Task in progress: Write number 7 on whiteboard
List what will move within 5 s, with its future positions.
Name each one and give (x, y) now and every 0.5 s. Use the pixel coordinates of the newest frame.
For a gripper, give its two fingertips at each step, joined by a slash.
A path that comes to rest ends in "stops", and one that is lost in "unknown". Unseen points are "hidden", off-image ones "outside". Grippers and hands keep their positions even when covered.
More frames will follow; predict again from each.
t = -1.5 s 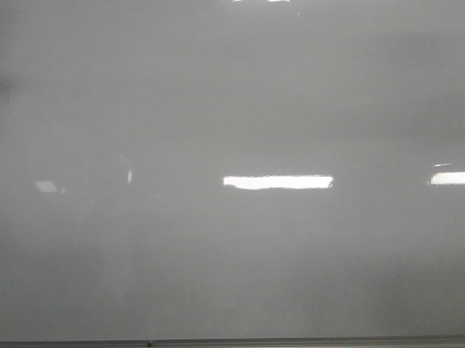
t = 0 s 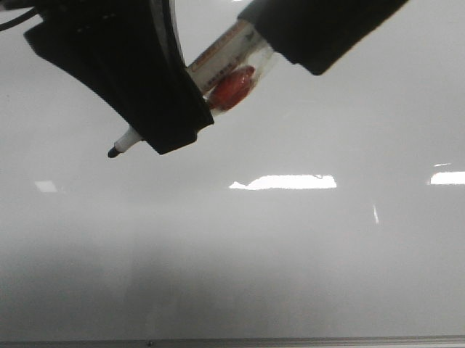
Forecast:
whiteboard marker with red attachment: (213, 65) (218, 64) (271, 60) (410, 0) (336, 0) (293, 7) (295, 47) (298, 86) (305, 110) (337, 62) (369, 14)
left gripper: (179, 146)/(198, 126) (178, 139)/(198, 121) (166, 121)/(188, 111) outside outside outside outside outside outside outside outside
right gripper: (301, 59)/(275, 43) (278, 51)/(257, 38) (292, 58)/(270, 45) outside outside outside outside outside (320, 113)/(312, 105) outside outside

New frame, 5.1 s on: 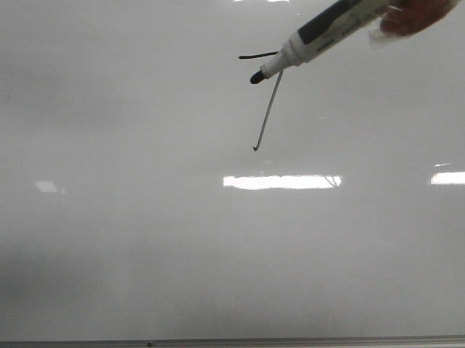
whiteboard marker with red attachment: (378, 1) (376, 1) (376, 0) (379, 4) (355, 28) (187, 67) hidden hidden hidden hidden hidden
left gripper: outside outside outside (385, 71)/(356, 71) (336, 96)/(327, 89) (163, 118)/(158, 106) outside outside outside outside outside

